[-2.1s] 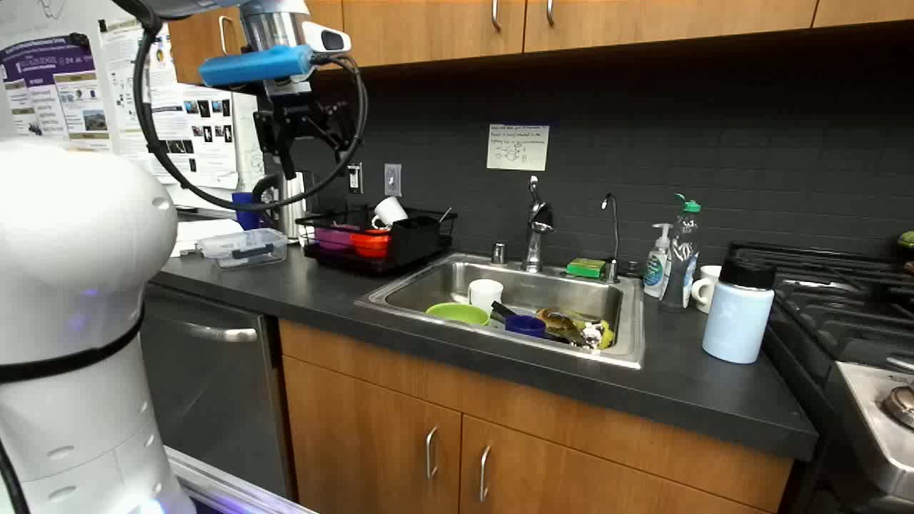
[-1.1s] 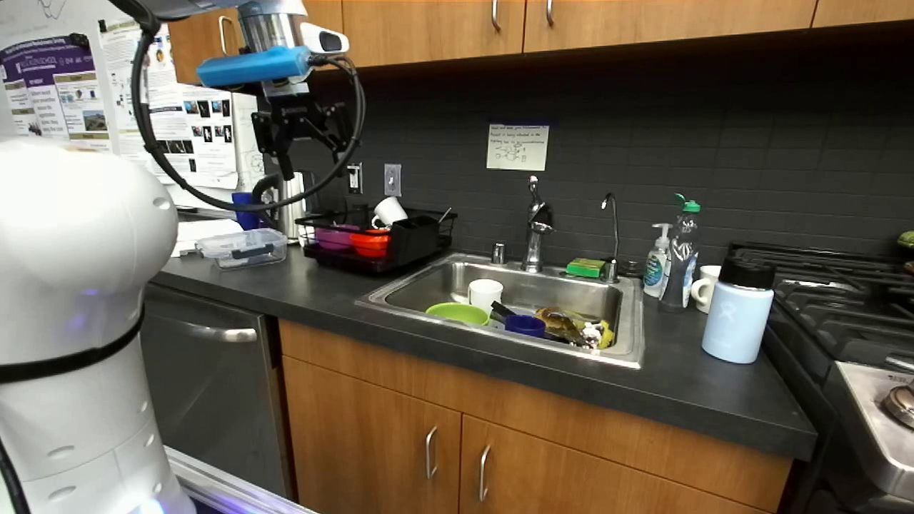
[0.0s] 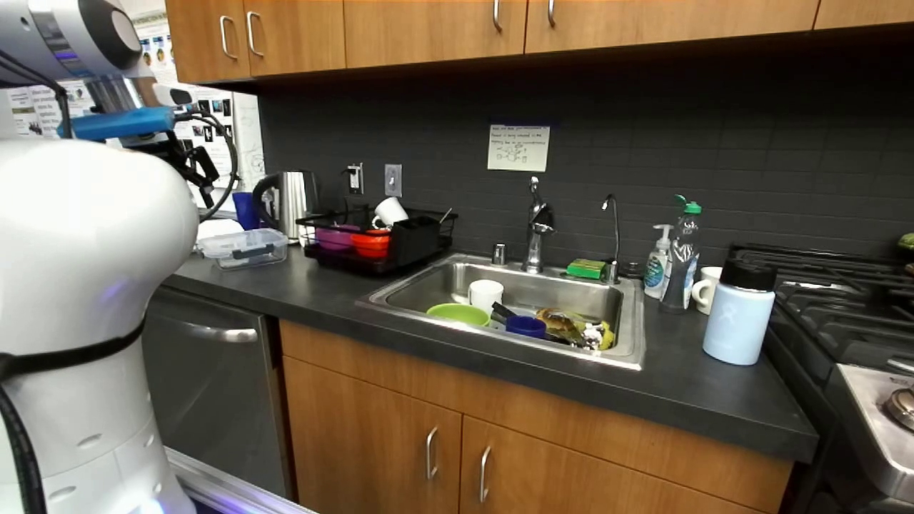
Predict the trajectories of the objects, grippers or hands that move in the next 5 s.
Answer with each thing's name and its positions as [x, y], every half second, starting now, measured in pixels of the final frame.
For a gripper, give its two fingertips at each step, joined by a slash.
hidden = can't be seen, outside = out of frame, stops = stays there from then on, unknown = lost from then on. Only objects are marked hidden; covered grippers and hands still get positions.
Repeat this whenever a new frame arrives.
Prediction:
gripper: [211, 209]/[160, 218] [182, 218]/[135, 221] [147, 236]/[108, 232] [142, 244]/[106, 234] [155, 246]/[121, 226] [164, 252]/[128, 230] [163, 261]/[124, 238] [175, 267]/[137, 246] [194, 260]/[155, 243] [209, 261]/[170, 247] [220, 261]/[182, 249]

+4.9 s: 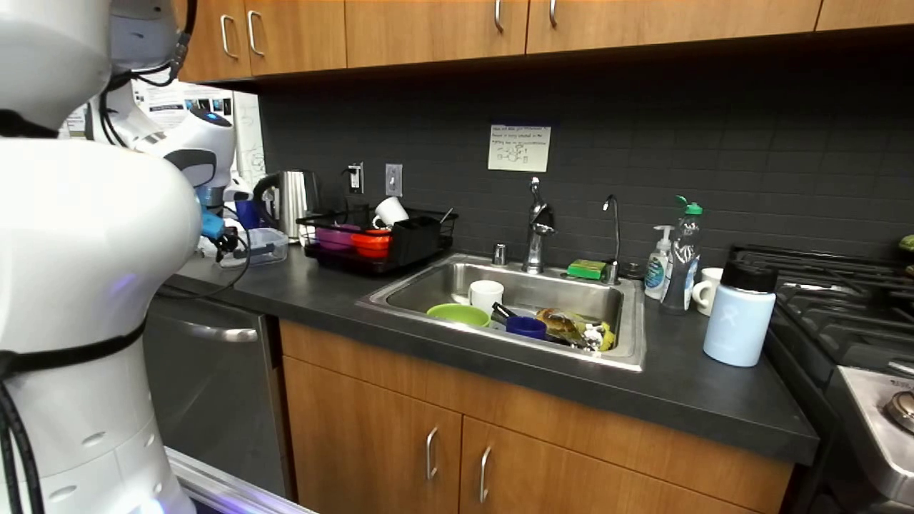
gripper: [218, 261]/[180, 248] [225, 264]/[187, 253] [223, 262]/[185, 253] [235, 259]/[198, 250] [243, 261]/[207, 251] [231, 264]/[196, 253] [228, 264]/[199, 253] [222, 259]/[213, 255] [223, 257]/[219, 256] [209, 267]/[181, 262] [175, 241]/[121, 242]

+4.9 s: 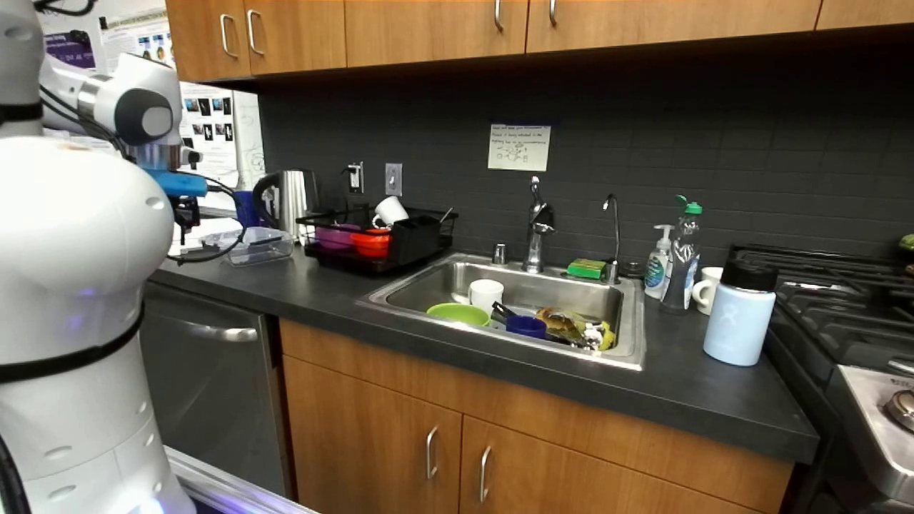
gripper: [181, 246]/[127, 246] [146, 218]/[90, 228] [129, 199]/[87, 221] [129, 176]/[99, 204] [153, 187]/[131, 217] [140, 198]/[119, 230] [148, 204]/[125, 236] [163, 212]/[139, 242] [203, 224]/[185, 254] [232, 213]/[218, 242] [245, 208]/[232, 237]

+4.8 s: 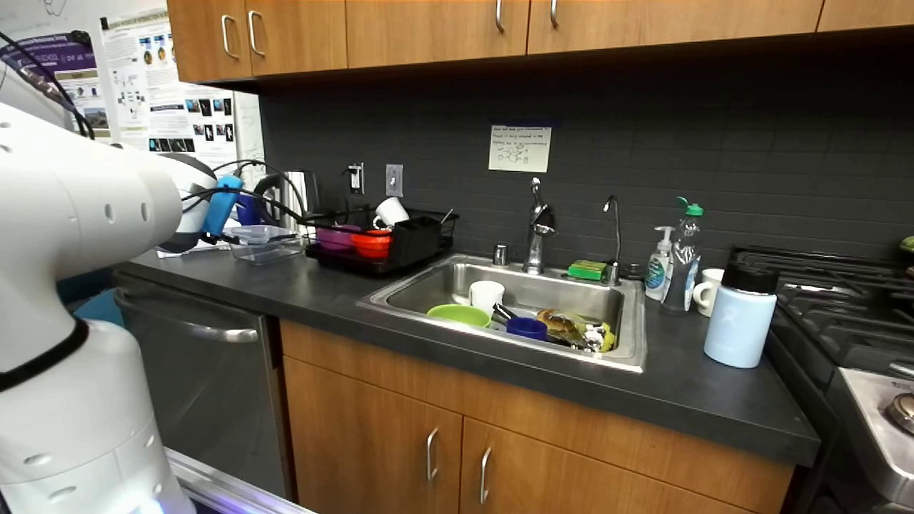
gripper: [241, 208]/[228, 238] [253, 211]/[240, 240] [262, 217]/[248, 247] [257, 218]/[244, 248] [252, 220]/[239, 250] [253, 224]/[240, 254] [252, 227]/[239, 256] [255, 224]/[242, 254] [260, 227]/[247, 256] [258, 235]/[250, 253] [260, 237]/[255, 247]

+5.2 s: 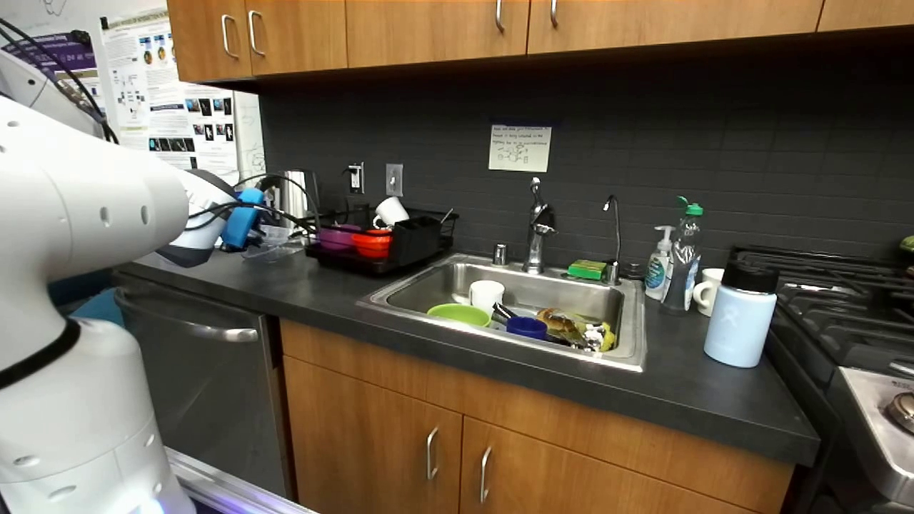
gripper: [261, 236]/[257, 246] [267, 220]/[263, 230] [278, 211]/[273, 222] [285, 206]/[274, 222] [280, 207]/[263, 229] stops

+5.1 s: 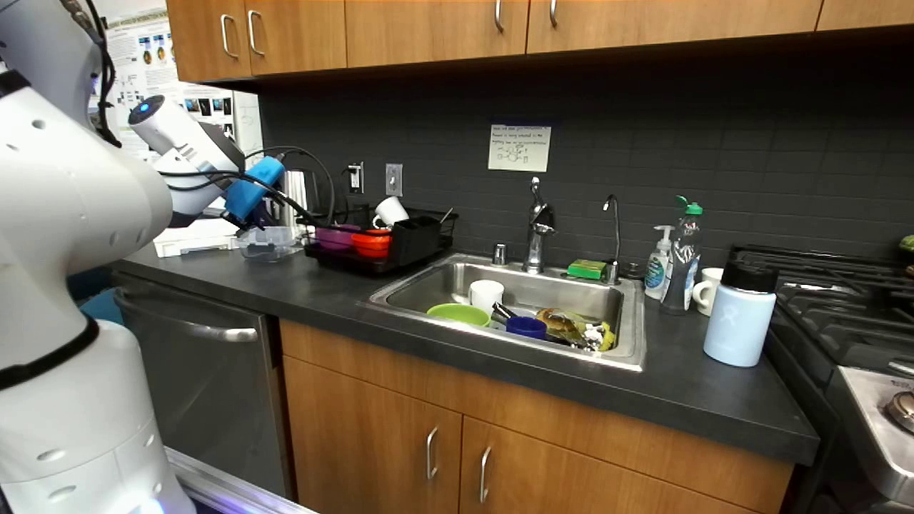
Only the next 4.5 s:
gripper: [280, 207]/[263, 229] [280, 207]/[263, 229] [280, 207]/[263, 229] [280, 207]/[263, 229] [280, 206]/[262, 229] [271, 209]/[250, 236] [230, 196]/[212, 225] [220, 195]/[203, 225] [235, 203]/[222, 232] [249, 212]/[236, 242]

